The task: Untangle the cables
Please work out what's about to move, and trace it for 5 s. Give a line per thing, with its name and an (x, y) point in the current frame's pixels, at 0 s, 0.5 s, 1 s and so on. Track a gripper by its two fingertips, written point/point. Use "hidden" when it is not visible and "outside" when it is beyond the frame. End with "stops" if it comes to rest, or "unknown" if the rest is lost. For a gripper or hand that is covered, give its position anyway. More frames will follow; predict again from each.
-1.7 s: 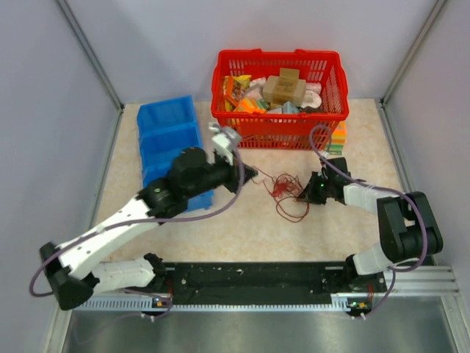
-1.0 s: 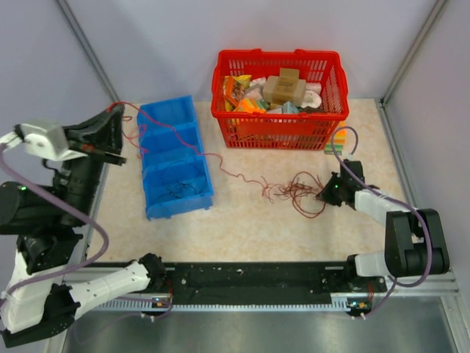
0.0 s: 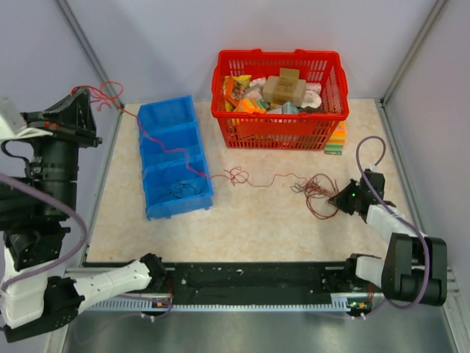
long red cable: (180, 151) (189, 152) (187, 162) (184, 162) (116, 160) (213, 151) (236, 192) (256, 234) (258, 240) stops
robot's left gripper: (89, 86)/(89, 86) (146, 98)/(146, 98) (128, 105)/(128, 105) (110, 109)/(110, 109) (64, 112)/(64, 112) (183, 104)/(183, 104) (245, 149)/(245, 149) (266, 217)/(266, 217) (245, 219)/(266, 234) (256, 226)/(266, 234) (260, 224)/(260, 224)
robot's right gripper: (331, 200)/(331, 200) (278, 189)/(293, 187) (241, 205)/(249, 195) (240, 201)/(240, 201) (315, 188)/(315, 188) (319, 193)/(319, 193) stops

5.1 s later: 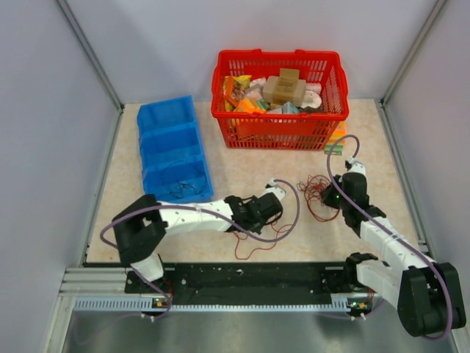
long red cable: (260, 235) (267, 232) (272, 238) (273, 240) (272, 237) (253, 207) (206, 141) (169, 115) (151, 115) (174, 125) (187, 160)
robot's left gripper: (256, 222)/(256, 222) (280, 208)/(280, 208) (272, 207)/(291, 223) (274, 216)/(292, 232) (284, 223)/(289, 228) (256, 182)/(256, 182) (172, 92)/(172, 92) (119, 27)/(119, 27) outside (133, 71)/(133, 71) (153, 136)/(153, 136)

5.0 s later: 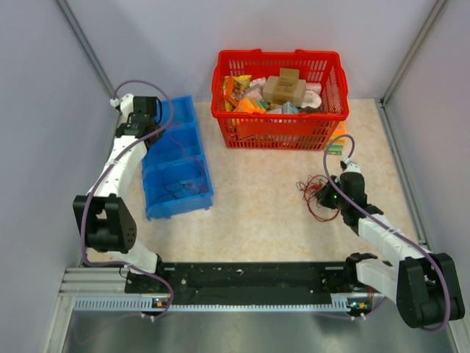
long red cable: (187, 160) (167, 110) (158, 101) (161, 112) (170, 125) (162, 124) (140, 113) (141, 103) (145, 100) (180, 117) (189, 149)
thin red cable: (314, 189) (314, 189) (313, 190) (312, 190) (311, 194) (310, 198) stops
robot's left gripper: (153, 136)/(153, 136) (149, 44)/(149, 44) outside (102, 1)/(102, 1) (136, 67)/(136, 67) (120, 47)/(120, 47) (93, 33)/(93, 33) (104, 30)/(104, 30) (108, 35)/(108, 35) (160, 128)/(160, 128) (190, 154)/(191, 153)
robot's right gripper: (317, 194)/(317, 194) (316, 194)/(316, 194) (316, 195)/(316, 195) (315, 196)/(315, 196) (313, 197)/(314, 197) (293, 178)/(316, 180) (199, 158)/(216, 148) (163, 182)/(175, 167) (162, 162)/(162, 162) (179, 125)/(179, 125) (184, 137)/(184, 137)

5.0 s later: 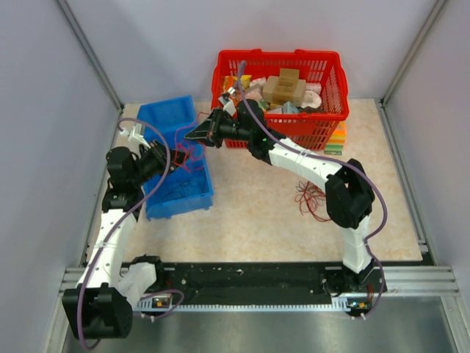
long red cable: (189, 149) (196, 151) (198, 149) (199, 150) (197, 158) (191, 157) (185, 149) (184, 149) (183, 149) (177, 162) (177, 157)
robot's left gripper: (189, 154)/(191, 154) (194, 157)/(198, 154) (193, 163)/(198, 160) (193, 161)/(199, 156) (197, 157)/(201, 153) (188, 150)/(188, 150) (184, 147)/(184, 147) (184, 147)/(184, 147) (181, 149)/(181, 149) (174, 160)/(174, 160) (175, 156)/(175, 156)
robot's right gripper: (184, 137)/(184, 137) (184, 135)/(184, 135) (188, 135)/(188, 135) (186, 132)/(186, 132) (183, 141)/(183, 141) (197, 144)/(206, 147) (196, 172)/(205, 163) (190, 170)/(197, 162) (189, 165)/(189, 165) (188, 161)/(188, 161) (186, 169)/(186, 169)

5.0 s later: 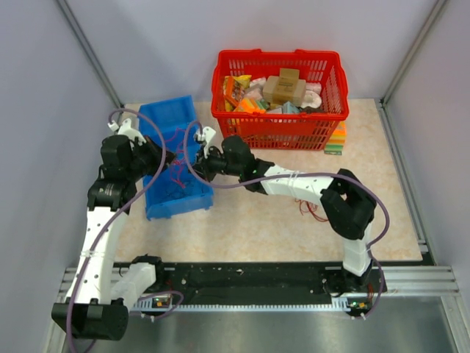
long red cable: (177, 157) (171, 140) (171, 147) (177, 151) (175, 156) stops
thin red cable: (310, 198) (310, 198) (310, 198) (310, 198) (310, 198) (310, 198) (310, 198) (300, 198) (259, 203) stops
dark red looped cable: (322, 202) (322, 202) (322, 202) (322, 202) (322, 202) (322, 202) (322, 202) (315, 202) (283, 206) stops
thin black cable: (314, 195) hidden hidden hidden hidden (314, 195) (314, 195) (308, 195) (277, 200) stops
robot's left gripper: (175, 155)/(175, 155) (169, 137)/(169, 137) (165, 139)/(165, 139) (173, 154)/(173, 154) (168, 159)/(168, 159) (168, 162)/(169, 148) (165, 153)/(170, 131) (238, 179)/(253, 183) (243, 183)/(253, 187) (248, 194)/(261, 198) (260, 197)/(260, 197)
robot's right gripper: (187, 171)/(187, 171) (190, 180)/(192, 178) (211, 173)/(222, 165) (264, 178)/(278, 173) (288, 180)/(305, 180) (316, 182)/(332, 189) (317, 186)/(333, 193) (310, 193)/(310, 193) (274, 193)/(274, 193) (272, 199)/(272, 199) (273, 198)/(273, 198)

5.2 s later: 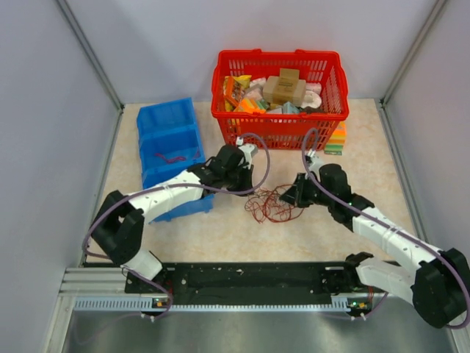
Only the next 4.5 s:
thin red cable: (260, 204) (258, 191) (200, 161) (197, 154) (202, 155) (170, 151) (180, 149) (167, 154) (168, 153) (172, 155)
dark red looped cable: (282, 204) (286, 202) (293, 202) stops
thin black cable: (278, 203) (292, 200) (306, 200) stops
robot's left gripper: (253, 192)/(253, 192) (232, 169)/(232, 169) (171, 138)/(171, 138) (171, 124)/(171, 124) (174, 116)/(174, 116) (155, 88)/(155, 88) (136, 72)/(136, 72) (131, 69)/(131, 69) (134, 81)/(134, 81) (151, 139)/(151, 139)
robot's right gripper: (281, 196)/(281, 196) (310, 194)/(310, 194) (323, 196)/(323, 196) (316, 199)/(316, 199) (315, 203)/(315, 203) (309, 193)/(329, 197) (312, 180)/(334, 186) (313, 168)/(336, 174) (312, 166)/(334, 172) (309, 171)/(331, 177)

